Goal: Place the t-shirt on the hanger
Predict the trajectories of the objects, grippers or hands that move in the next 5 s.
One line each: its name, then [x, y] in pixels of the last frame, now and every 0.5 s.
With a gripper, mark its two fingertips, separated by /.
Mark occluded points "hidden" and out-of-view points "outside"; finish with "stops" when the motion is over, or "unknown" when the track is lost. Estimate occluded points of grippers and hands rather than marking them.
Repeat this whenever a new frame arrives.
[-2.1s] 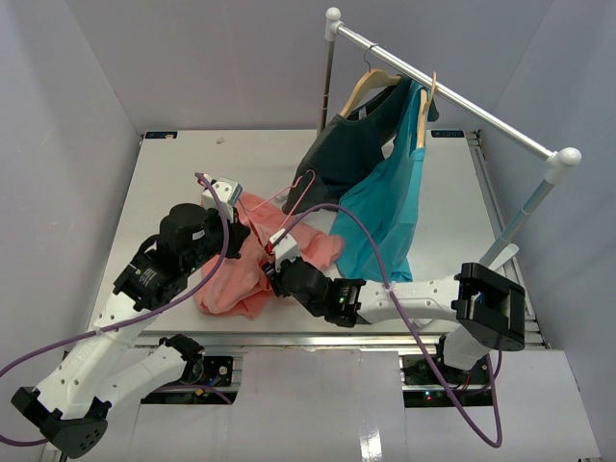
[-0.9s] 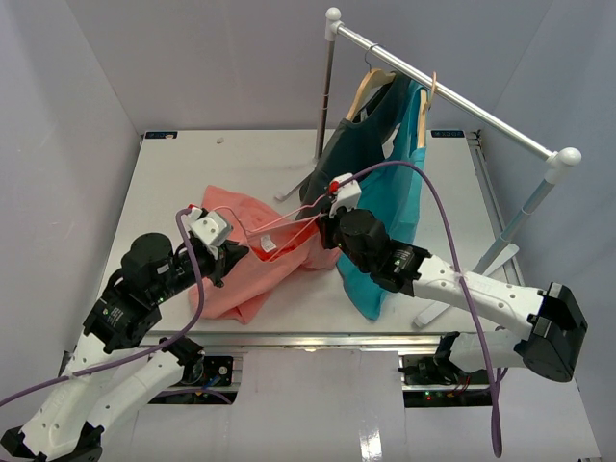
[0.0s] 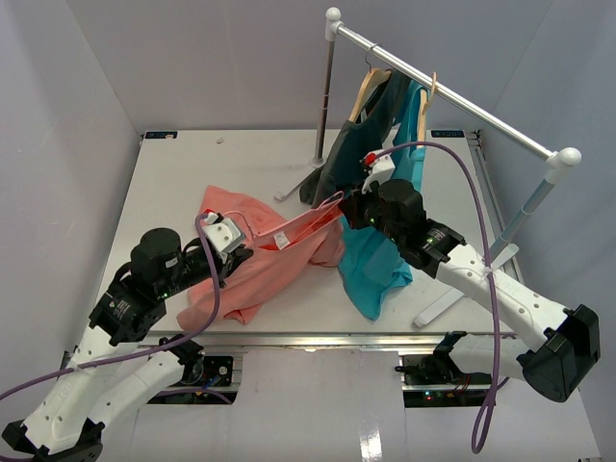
salmon pink t-shirt: [258, 254] [260, 253] [266, 253] [262, 261] [266, 264] [266, 264] [270, 261] [275, 258] [274, 253] [285, 246] [287, 245]
pink wire hanger: [274, 232] [276, 231] [287, 237] [291, 253] [294, 258] [294, 254] [293, 242] [302, 228] [302, 214] [309, 194] [312, 191]
robot's left gripper: [253, 251]/[253, 251] [255, 250]/[255, 250] [261, 252]/[261, 252] [272, 260]/[272, 260] [280, 267]/[280, 267] [276, 262]/[276, 262] [262, 255]/[262, 255] [240, 252]/[247, 260] [230, 247]/[241, 255] [208, 242]/[223, 251] [209, 244]/[227, 253]
robot's right gripper: [341, 202]/[341, 202] [347, 196]/[347, 196] [343, 185]/[343, 185] [303, 232]/[304, 229] [278, 251]/[280, 235] [266, 243]/[267, 242] [261, 235]/[261, 235] [284, 213]/[284, 213] [287, 197]/[287, 196] [295, 177]/[296, 177] [298, 173]/[298, 173]

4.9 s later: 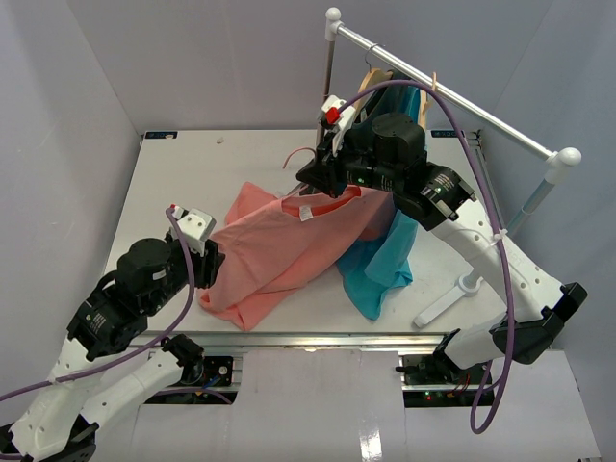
pink wire hanger: [311, 191] [316, 191] [320, 192] [320, 198] [317, 199] [303, 201] [294, 201] [297, 198] [301, 196] [306, 194] [309, 193]
robot's left gripper: [208, 245]/[225, 254] [227, 244]/[232, 246] [219, 240]/[219, 240] [210, 232]/[210, 232] [193, 210]/[218, 218] [263, 215]/[278, 232] [254, 222]/[265, 234] [241, 228]/[253, 239] [232, 226]/[245, 235] stops
robot's right gripper: [298, 173]/[298, 173] [301, 171]/[301, 171] [311, 173]/[311, 173] [310, 181]/[310, 181] [304, 185]/[304, 185] [279, 189]/[279, 189] [276, 185]/[276, 185] [279, 181]/[279, 181] [286, 179]/[286, 179] [291, 179]/[291, 179] [299, 174]/[299, 174]

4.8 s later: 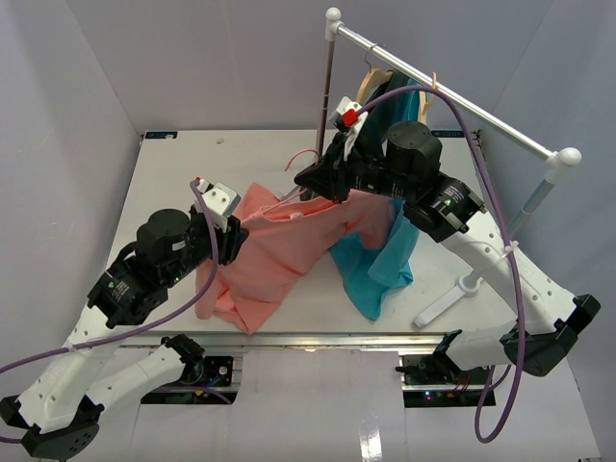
salmon pink t-shirt: [279, 248] [278, 249] [277, 250] [280, 252] [284, 254] [283, 255] [280, 259] [276, 264] [273, 269] [274, 270] [276, 273]
pink wire hanger: [310, 193] [307, 194] [305, 195] [306, 203] [307, 211] [305, 214] [293, 225] [286, 235] [278, 245] [278, 235] [284, 233]
robot's left gripper: [232, 222]/[246, 231] [240, 219]/[257, 237] [281, 209]/[294, 225] [272, 209]/[286, 226] [259, 211]/[273, 231] [277, 229]/[282, 236] [275, 245]/[275, 245] [255, 265]/[255, 265] [253, 269]/[253, 269] [247, 250]/[255, 263] [232, 201]/[264, 222]
robot's right gripper: [297, 175]/[297, 175] [303, 169]/[303, 169] [290, 180]/[290, 180] [288, 183]/[288, 183] [292, 196]/[292, 196] [290, 199]/[290, 199] [292, 223]/[295, 202] [315, 236]/[314, 208] [316, 247]/[314, 230] [315, 250]/[315, 249] [329, 242]/[329, 242]

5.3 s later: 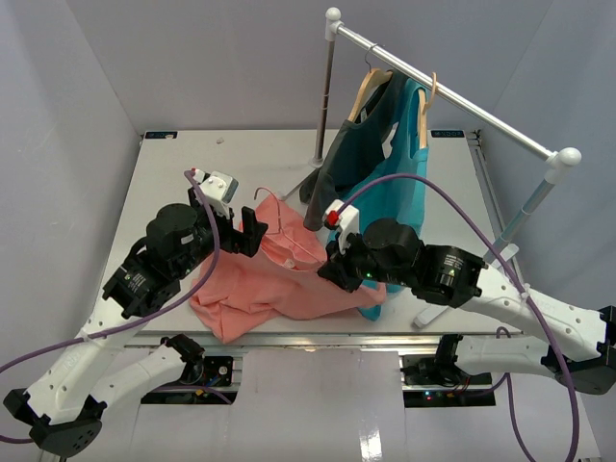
salmon pink t-shirt: [275, 275] [291, 285] [310, 297] [316, 290] [322, 287] [330, 289] [328, 287] [326, 282] [319, 258] [321, 242] [338, 241]
pink wire hanger: [285, 240] [314, 250] [345, 260] [355, 235] [364, 223] [370, 231] [369, 227] [372, 217] [359, 180] [365, 152] [389, 154]
dark grey t-shirt on wooden hanger: [358, 146] [358, 146] [358, 146] [356, 144] [355, 144] [355, 145] [355, 144] [353, 138] stops
robot's left gripper: [233, 209]/[266, 223] [216, 204]/[252, 214] [212, 204]/[248, 215] [214, 205]/[249, 215] [216, 207]/[250, 221] [287, 207]/[303, 222] [323, 193]/[334, 206] [305, 150]/[325, 162] [299, 169]/[319, 183] [291, 174]/[312, 188] [296, 177]/[317, 188]
robot's right gripper: [319, 270]/[319, 270] [347, 287]/[348, 287] [385, 294]/[385, 293] [397, 269]/[397, 269] [385, 264]/[386, 264] [388, 270]/[389, 270] [394, 267]/[394, 267] [395, 259]/[396, 259] [369, 210]/[370, 210] [368, 185]/[369, 185] [388, 198]/[389, 198]

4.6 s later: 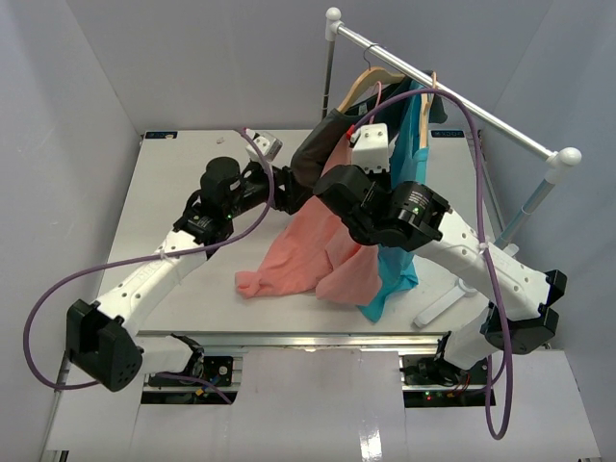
salmon pink t-shirt: [321, 241] [342, 241] [360, 241] [360, 239] [351, 228] [350, 207] [351, 192] [349, 187] [351, 190] [352, 193] [353, 196]
pink wire hanger: [367, 148] [395, 155] [420, 162] [418, 159] [401, 139] [393, 109] [387, 87] [391, 85] [393, 99] [391, 103] [389, 106]
dark grey t-shirt on wooden hanger: [357, 132] [357, 138] [355, 143] [348, 141] [338, 131] stops
robot's left gripper: [293, 176]/[314, 189] [297, 175]/[318, 186] [297, 162]/[320, 172] [305, 167]/[311, 170] [298, 161]/[301, 162] [277, 154]/[300, 163] [246, 161]/[277, 169] [251, 178]/[282, 187] [253, 179]/[283, 189] [254, 179]/[284, 190] [268, 180]/[294, 193]
robot's right gripper: [370, 185]/[371, 185] [394, 199]/[395, 199] [422, 200]/[423, 200] [424, 201]/[425, 201] [408, 184]/[409, 184] [403, 155]/[404, 155] [388, 130]/[388, 130] [388, 128]/[389, 128] [390, 138]/[390, 138] [385, 144]/[394, 145] [369, 121]/[398, 119]

